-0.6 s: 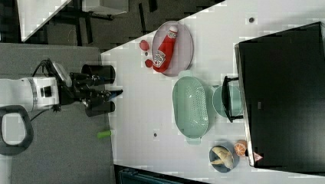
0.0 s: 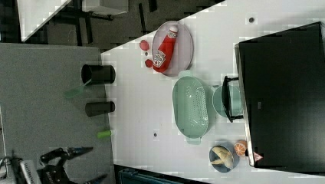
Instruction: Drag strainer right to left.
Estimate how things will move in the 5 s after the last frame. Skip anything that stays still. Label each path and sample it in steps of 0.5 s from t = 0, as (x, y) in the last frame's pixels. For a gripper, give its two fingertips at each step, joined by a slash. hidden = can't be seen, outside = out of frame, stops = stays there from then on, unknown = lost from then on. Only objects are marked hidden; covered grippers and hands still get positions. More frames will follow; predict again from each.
green plastic strainer: (192, 107) (192, 107) (192, 107) (191, 107) (189, 106) (187, 105) (178, 105) (168, 106) (160, 107) (152, 109) (144, 111)
robot gripper: (93, 148)/(107, 175) (129, 127)/(140, 151) (165, 105)/(172, 127) (178, 99)/(183, 120) (183, 99)/(187, 119) (184, 97)/(187, 117) (175, 97)/(178, 116) (164, 100)/(167, 117) (158, 100)/(160, 117) (151, 101)/(152, 117) (143, 102)/(145, 119)

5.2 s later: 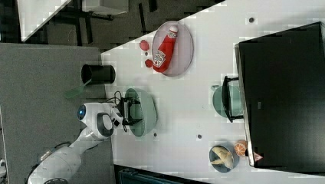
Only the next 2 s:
robot gripper: (140, 103)/(142, 119) (136, 104)/(138, 120) (126, 101)/(130, 117) (96, 87)/(105, 104) (81, 79)/(92, 97)

